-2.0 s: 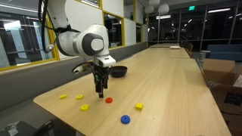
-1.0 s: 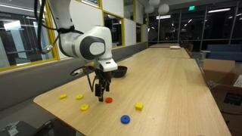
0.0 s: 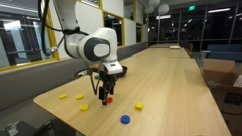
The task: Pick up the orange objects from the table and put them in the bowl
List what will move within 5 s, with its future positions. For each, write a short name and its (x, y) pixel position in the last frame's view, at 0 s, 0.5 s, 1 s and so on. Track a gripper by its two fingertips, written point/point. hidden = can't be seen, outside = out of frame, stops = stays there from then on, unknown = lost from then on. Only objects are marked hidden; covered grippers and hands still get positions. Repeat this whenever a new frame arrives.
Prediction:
orange ring: (109, 100) (109, 100) (109, 100) (109, 100) (109, 100) (109, 100) (110, 98) (114, 88) (119, 74) (121, 67) (120, 66)
gripper: (105, 104)/(111, 95) (106, 105)/(111, 96) (106, 103)/(110, 94) (108, 105)/(111, 95) (109, 103)/(112, 94) (110, 103)/(113, 95) (112, 100)/(113, 95) (115, 92)/(116, 88) (122, 73)/(120, 71) (125, 68)/(122, 66) (124, 67)/(121, 65)

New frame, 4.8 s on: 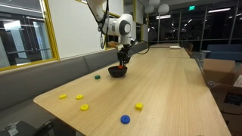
gripper: (124, 68)/(121, 66) (123, 65)/(120, 64) (121, 68)/(117, 66) (122, 65)/(114, 62) (122, 49)/(114, 48) (120, 40)/(111, 39) (114, 39)/(104, 39) (108, 52)/(97, 49) (109, 55)/(95, 53) (109, 57)/(95, 55) (111, 54)/(95, 52)

